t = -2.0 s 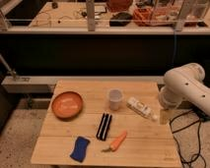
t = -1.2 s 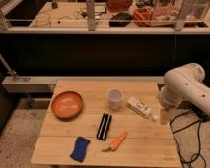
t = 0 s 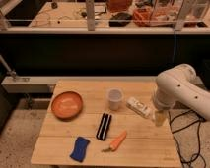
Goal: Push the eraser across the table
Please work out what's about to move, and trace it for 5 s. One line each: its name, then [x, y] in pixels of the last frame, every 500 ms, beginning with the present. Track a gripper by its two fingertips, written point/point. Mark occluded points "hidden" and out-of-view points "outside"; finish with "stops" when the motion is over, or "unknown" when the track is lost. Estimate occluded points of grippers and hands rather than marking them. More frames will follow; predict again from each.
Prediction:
robot's right gripper: [157, 124]/[150, 100] [152, 125]/[144, 101] [148, 126]/[139, 103] [145, 128]/[135, 104] [142, 128]/[132, 106] [139, 129]/[128, 107] [136, 130]/[126, 108] [135, 131]/[124, 110] [134, 132]/[123, 111] [130, 129]/[124, 117] [127, 124]/[126, 123]

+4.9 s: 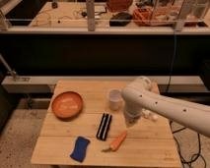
black striped eraser: [104, 127] [104, 127] [104, 127] [104, 127] [104, 127] [104, 127] [104, 127] [104, 127] [99, 129] [93, 131] [86, 133]
blue sponge: [80, 149] [80, 149] [80, 149] [80, 149] [80, 149] [80, 149] [80, 149] [80, 149] [80, 149] [77, 151] [72, 155]
robot's right gripper: [127, 124]/[126, 122] [126, 124]/[126, 123] [125, 124]/[124, 123] [123, 124]/[123, 123] [121, 124]/[120, 123] [117, 124]/[116, 123] [113, 124]/[113, 123] [110, 125]/[109, 124] [104, 127]/[103, 126] [98, 130]/[97, 129] [90, 132]/[89, 131]

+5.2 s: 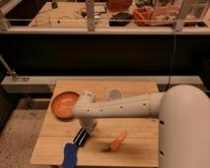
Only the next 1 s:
black striped eraser: [84, 134] [82, 136] [79, 138]
blue sponge: [70, 156] [68, 158] [67, 161]
robot's right gripper: [89, 133]/[88, 132] [87, 134]/[86, 133] [84, 136]/[83, 135]

